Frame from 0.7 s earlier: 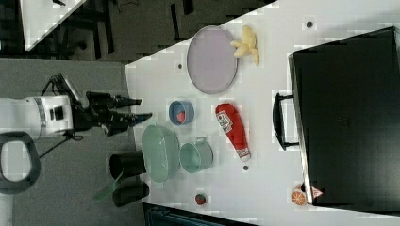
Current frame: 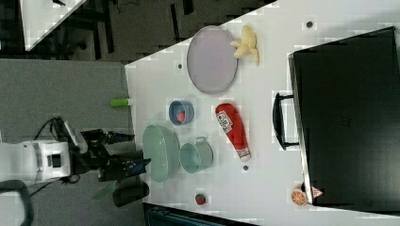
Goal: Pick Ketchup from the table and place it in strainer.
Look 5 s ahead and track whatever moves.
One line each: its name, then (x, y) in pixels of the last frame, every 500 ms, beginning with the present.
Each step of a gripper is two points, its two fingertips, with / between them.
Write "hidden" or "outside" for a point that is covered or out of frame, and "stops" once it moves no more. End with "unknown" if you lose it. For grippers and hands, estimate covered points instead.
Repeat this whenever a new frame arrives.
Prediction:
red ketchup bottle: (233, 129) (233, 129) (233, 129) (233, 129) (233, 129) (233, 130) (204, 130) (171, 131) (138, 131) (140, 139) (149, 149)
black robot gripper: (134, 137)/(151, 160) (174, 146)/(186, 154) (204, 148)/(213, 147) (220, 139)/(228, 140) (228, 134)/(236, 135) (234, 131)/(242, 131) (206, 131)/(215, 131) (174, 131)/(182, 131) (142, 131)/(150, 131) (141, 141)/(148, 141) (147, 153)/(153, 153)

